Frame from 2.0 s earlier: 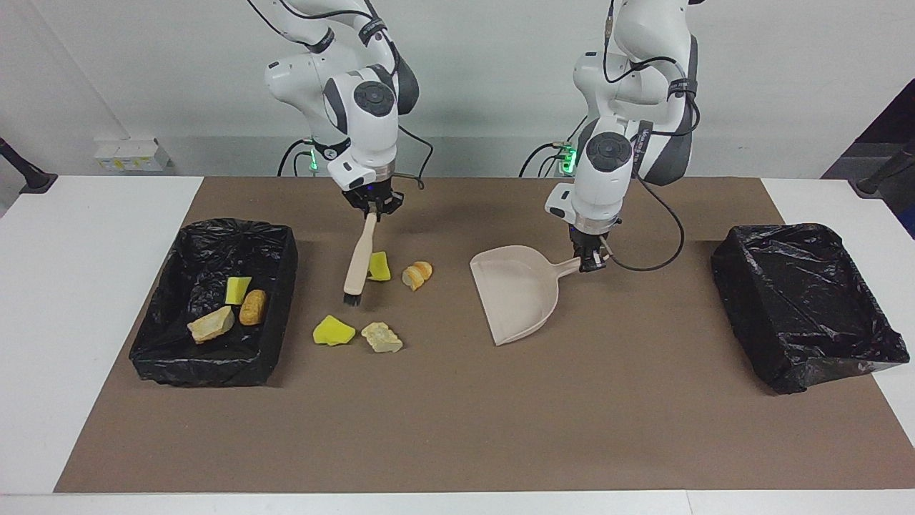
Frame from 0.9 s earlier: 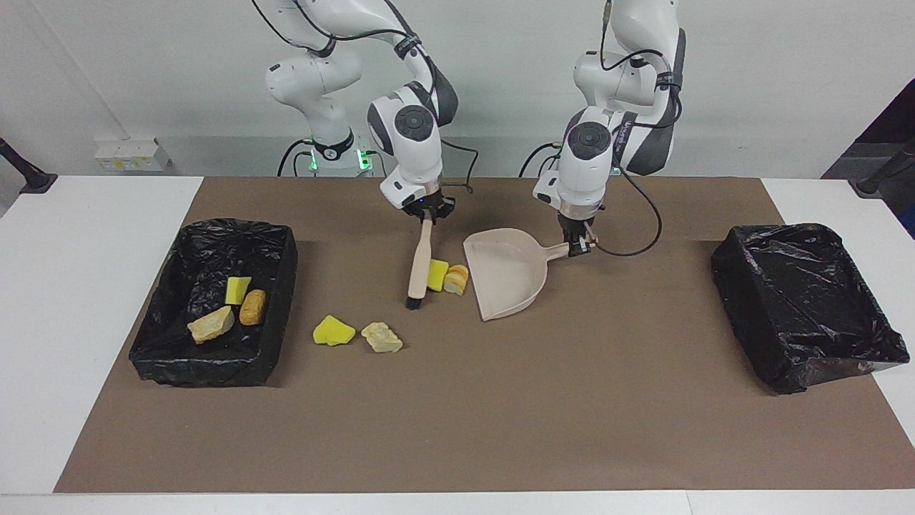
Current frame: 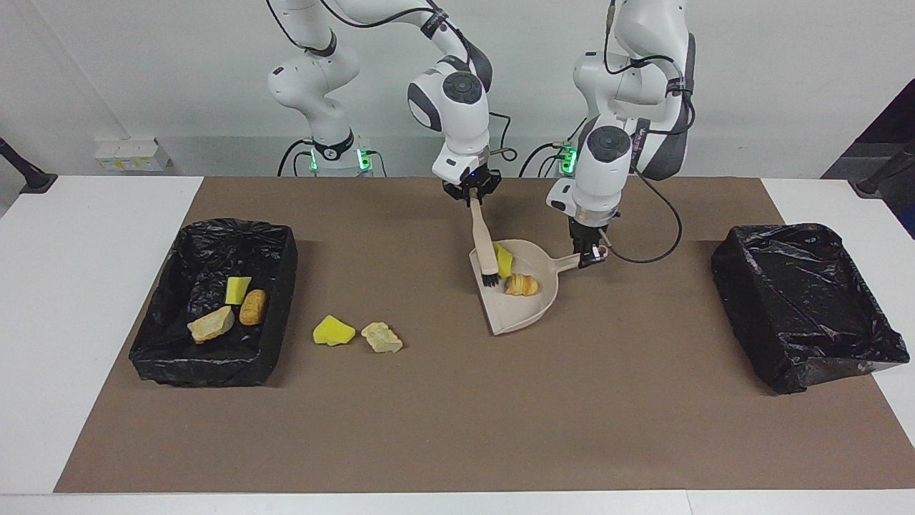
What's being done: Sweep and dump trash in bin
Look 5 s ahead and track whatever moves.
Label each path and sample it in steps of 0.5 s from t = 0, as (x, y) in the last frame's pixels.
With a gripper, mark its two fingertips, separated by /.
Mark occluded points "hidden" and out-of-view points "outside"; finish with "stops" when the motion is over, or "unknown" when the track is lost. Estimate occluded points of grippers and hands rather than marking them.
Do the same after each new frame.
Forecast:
beige hand brush: (483, 239) (458, 259) (378, 302) (308, 318) (318, 318) (395, 309) (466, 276) (497, 248) (479, 236) (461, 222) (471, 205)
beige dustpan: (519, 283) (530, 299) (528, 306) (526, 308) (525, 306) (526, 303) (527, 302) (526, 303) (538, 305) (562, 304) (602, 297)
yellow sponge block: (502, 260) (500, 277) (498, 285) (496, 286) (495, 285) (497, 282) (507, 278) (522, 280) (531, 282) (552, 280) (591, 274)
golden croissant piece: (522, 285) (532, 302) (530, 307) (530, 309) (528, 306) (530, 303) (533, 302) (540, 305) (549, 307) (570, 309) (609, 306)
yellow sponge wedge: (333, 332) (333, 332) (333, 332) (333, 332) (336, 332) (410, 324) (490, 290) (508, 281) (501, 281) (518, 278) (565, 267)
pale bread chunk: (382, 338) (382, 338) (382, 338) (382, 338) (382, 338) (437, 340) (489, 320) (509, 312) (519, 312) (542, 309) (585, 301)
robot's left gripper: (577, 257)/(582, 267) (588, 270)/(594, 280) (585, 274)/(592, 284) (584, 274)/(591, 284) (582, 272)/(588, 282) (583, 269)/(590, 279) (585, 266)/(592, 276) (584, 269)/(591, 279) (596, 277)/(602, 288) (611, 281)/(617, 292) (647, 282)/(654, 293)
robot's right gripper: (469, 205)/(478, 204) (438, 225)/(448, 223) (369, 259)/(381, 259) (311, 271)/(322, 272) (318, 270)/(330, 271) (377, 270)/(387, 269) (450, 238)/(460, 236) (477, 211)/(487, 208) (454, 197)/(464, 195) (449, 184)/(460, 183) (464, 167)/(475, 167)

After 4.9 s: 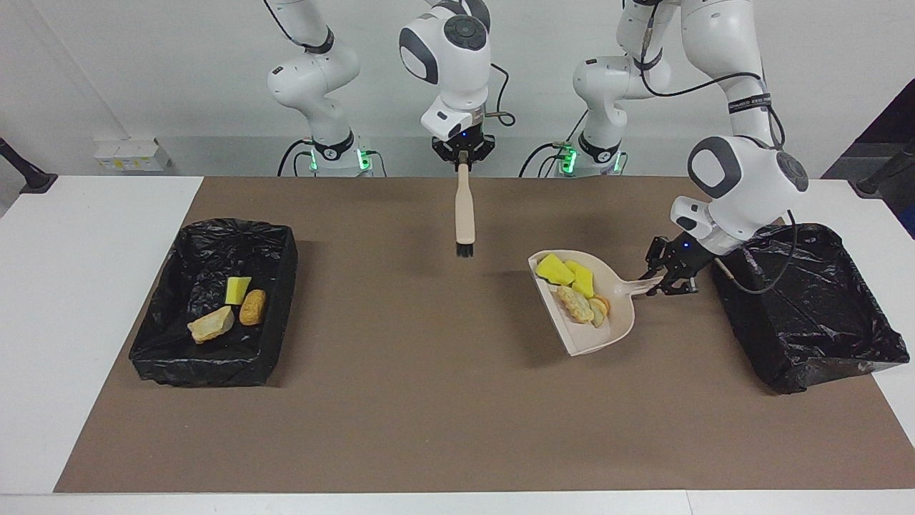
beige hand brush: (463, 207) (507, 193) (512, 203) stops
beige dustpan: (589, 299) (658, 288) (750, 267) (839, 264) (867, 263) (884, 256) (860, 259) (787, 300) (699, 331) (614, 342) (543, 350)
yellow sponge block: (579, 276) (645, 263) (737, 245) (826, 243) (824, 264) (809, 282) (809, 282) hidden (809, 282) stops
golden croissant piece: (596, 308) (665, 296) (757, 278) (851, 274) (846, 295) (828, 315) (828, 315) hidden (828, 315) stops
yellow sponge wedge: (553, 269) (617, 256) (706, 236) (789, 238) (790, 257) (781, 272) (781, 272) hidden (781, 272) stops
pale bread chunk: (573, 303) (640, 291) (729, 269) (812, 268) (809, 298) (792, 326) stops
robot's left gripper: (642, 283)/(649, 294) (719, 266)/(726, 278) (817, 247)/(825, 259) outside outside outside outside (858, 237)/(875, 247) (730, 269)/(745, 277) (599, 290)/(613, 295) (532, 285)/(545, 286)
robot's right gripper: (456, 170)/(467, 170) (501, 162)/(511, 161) (506, 174)/(516, 174) (498, 180)/(507, 180) (497, 182)/(514, 181) (487, 209)/(522, 209) (462, 249)/(500, 252) (354, 262)/(399, 267) (266, 207)/(317, 211) (250, 168)/(302, 173) (240, 172)/(290, 175)

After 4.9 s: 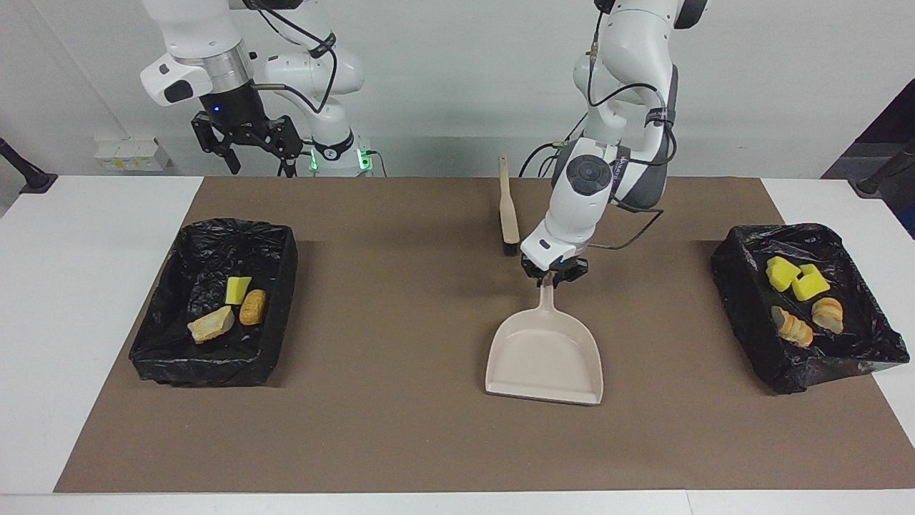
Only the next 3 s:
robot's left gripper: (540, 285)/(553, 286) (539, 292)/(574, 290) (643, 302)/(682, 298) (706, 267)/(748, 265) (712, 226)/(758, 226) (711, 214)/(759, 215) (712, 214)/(759, 214)

